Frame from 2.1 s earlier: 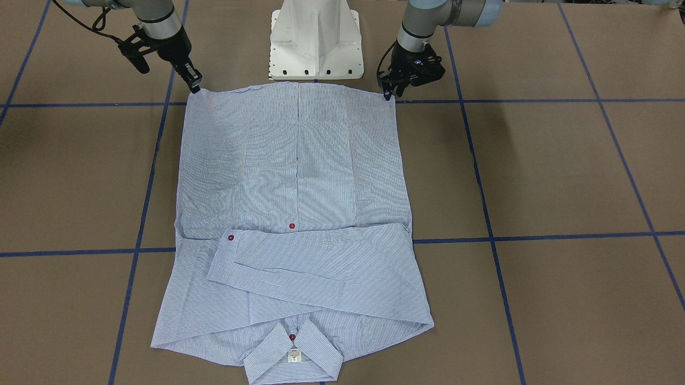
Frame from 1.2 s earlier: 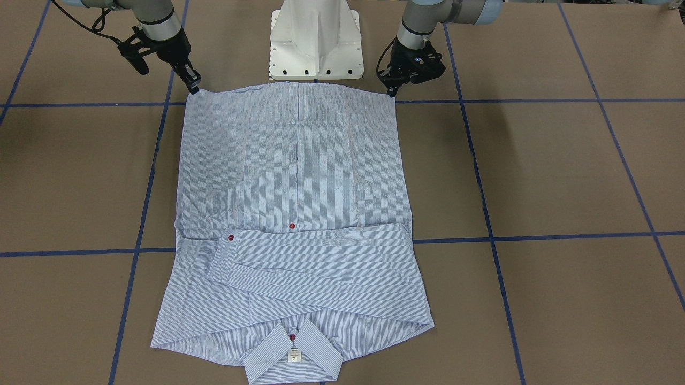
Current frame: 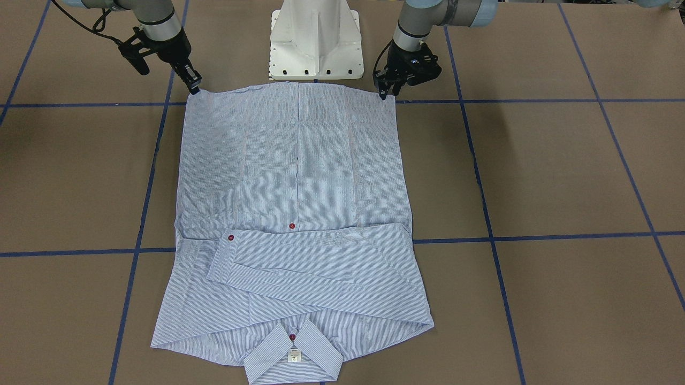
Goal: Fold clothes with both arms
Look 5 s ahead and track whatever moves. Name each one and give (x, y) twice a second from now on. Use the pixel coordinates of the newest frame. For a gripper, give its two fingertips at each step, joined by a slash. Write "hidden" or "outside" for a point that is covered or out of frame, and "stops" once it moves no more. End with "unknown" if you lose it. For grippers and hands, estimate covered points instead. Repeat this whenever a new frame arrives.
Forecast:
light blue striped shirt: (293, 228) (293, 228) (295, 224) (297, 221) (300, 217) (302, 219) (304, 230) (306, 242) (306, 249) (306, 256) (306, 258)
robot's left gripper: (394, 94)/(381, 98) (390, 96)/(387, 97) (388, 89)/(388, 89) (384, 65)/(384, 65) (382, 60)/(382, 61) (391, 79)/(390, 79) (413, 101)/(412, 101) (430, 142)/(430, 142) (439, 192)/(439, 192) (434, 230)/(433, 231) (437, 249)/(437, 249)
robot's right gripper: (196, 93)/(196, 93) (196, 93)/(195, 93) (196, 93)/(196, 93) (199, 88)/(199, 88) (201, 87)/(201, 86) (197, 101)/(196, 101) (181, 130)/(181, 129) (173, 170)/(173, 170) (167, 210)/(167, 210) (174, 251)/(174, 251) (177, 264)/(176, 263)

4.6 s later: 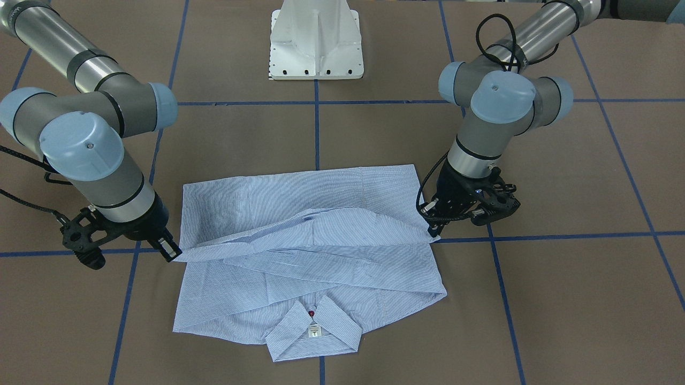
robot's left gripper: (433, 233)/(433, 233) (438, 251)/(437, 251) (451, 278)/(439, 283) (476, 279)/(443, 293) (498, 264)/(461, 271) (500, 256)/(461, 263) stops
robot's right gripper: (174, 253)/(174, 253) (177, 265)/(177, 265) (191, 303)/(183, 294) (178, 321)/(156, 289) (182, 248)/(162, 224) (190, 215)/(175, 195) (198, 205)/(183, 187) (194, 199)/(181, 184) (190, 192)/(187, 188) (193, 195)/(184, 184) (197, 194)/(186, 181)

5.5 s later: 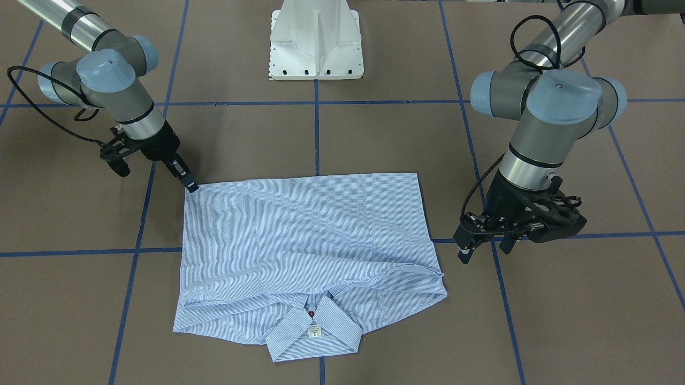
light blue striped shirt: (306, 260) (297, 249) (287, 238) (274, 208) (257, 161) (255, 154) (255, 154) (255, 154) (255, 154) (259, 157) (273, 175)
robot's left gripper: (502, 251)/(464, 260) (504, 253)/(466, 261) (503, 253)/(465, 261) (465, 223)/(428, 228) (425, 170)/(393, 173) (407, 152)/(377, 155) (383, 143)/(365, 146) (380, 147)/(365, 150) (374, 150)/(372, 151) (375, 155)/(375, 155) (387, 203)/(386, 203)
robot's right gripper: (196, 191)/(190, 185) (194, 187)/(194, 187) (186, 165)/(186, 164) (198, 96)/(197, 95) (204, 33)/(203, 33) (210, 47)/(191, 36) (210, 91)/(189, 76) (208, 102)/(187, 86) (206, 103)/(185, 87) (205, 104)/(184, 88) (198, 113)/(179, 97)

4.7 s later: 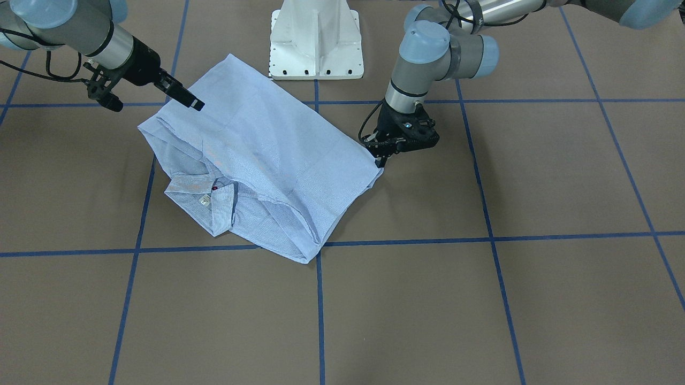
light blue striped shirt: (261, 159) (281, 185) (300, 210) stops
robot's left gripper: (379, 166)/(378, 166) (394, 234)/(394, 234) (400, 288)/(396, 288) (425, 275)/(396, 276) (437, 262)/(398, 263) stops
robot's right gripper: (202, 108)/(182, 91) (199, 119)/(180, 102) (221, 152)/(203, 137) (264, 178)/(244, 165) (275, 142)/(253, 130) (260, 121)/(242, 107) (253, 116)/(241, 102) (253, 115)/(242, 102) (253, 116)/(243, 104) (253, 117)/(244, 106) (250, 113)/(249, 112)

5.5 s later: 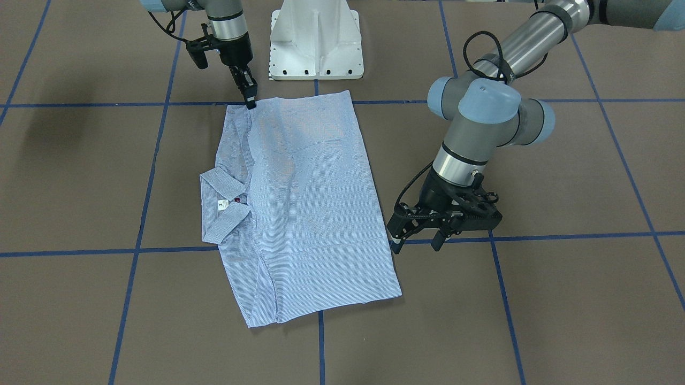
light blue striped shirt: (300, 210) (301, 207) (299, 202) (297, 197) stops
robot's left gripper: (434, 250)/(397, 252) (425, 161)/(399, 162) (387, 100)/(367, 104) (372, 85)/(352, 89) (371, 90)/(350, 94) (357, 90)/(340, 94) (352, 90)/(338, 93) (349, 87)/(334, 90) (351, 90)/(337, 93) (349, 90)/(337, 93) (342, 89)/(342, 89)
robot's right gripper: (252, 109)/(252, 109) (251, 102)/(251, 102) (248, 97)/(248, 97) (250, 94)/(249, 93) stops

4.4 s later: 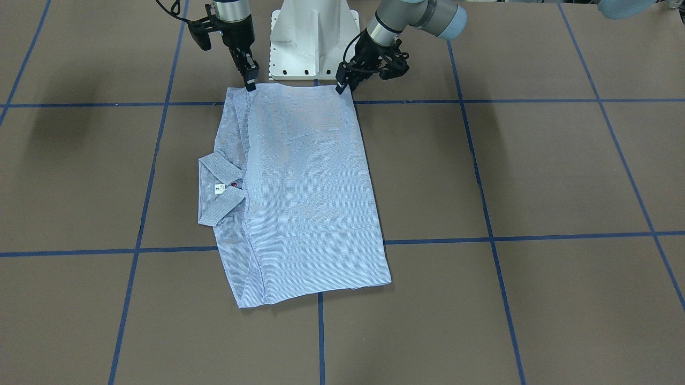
light blue striped shirt: (295, 195) (295, 194) (298, 186) (303, 175) (305, 192) (307, 210) (311, 220) (313, 231) (312, 239) (311, 246) (311, 246)
robot's left gripper: (350, 90)/(337, 93) (343, 90)/(342, 91) (340, 65)/(340, 65) (343, 54)/(343, 54) (366, 96)/(365, 96) (372, 169)/(372, 169) (387, 226)/(387, 226) (387, 259)/(387, 259) (391, 282)/(391, 282) (416, 295)/(402, 303) (460, 283)/(430, 290)
robot's right gripper: (252, 91)/(251, 91) (252, 90)/(252, 89) (251, 84)/(251, 84) (251, 77)/(251, 76) (246, 116)/(246, 115) (248, 169)/(248, 168) (256, 235)/(256, 234) (266, 269)/(266, 268) (264, 290)/(263, 289) (271, 319)/(249, 301) (257, 317)/(222, 291)

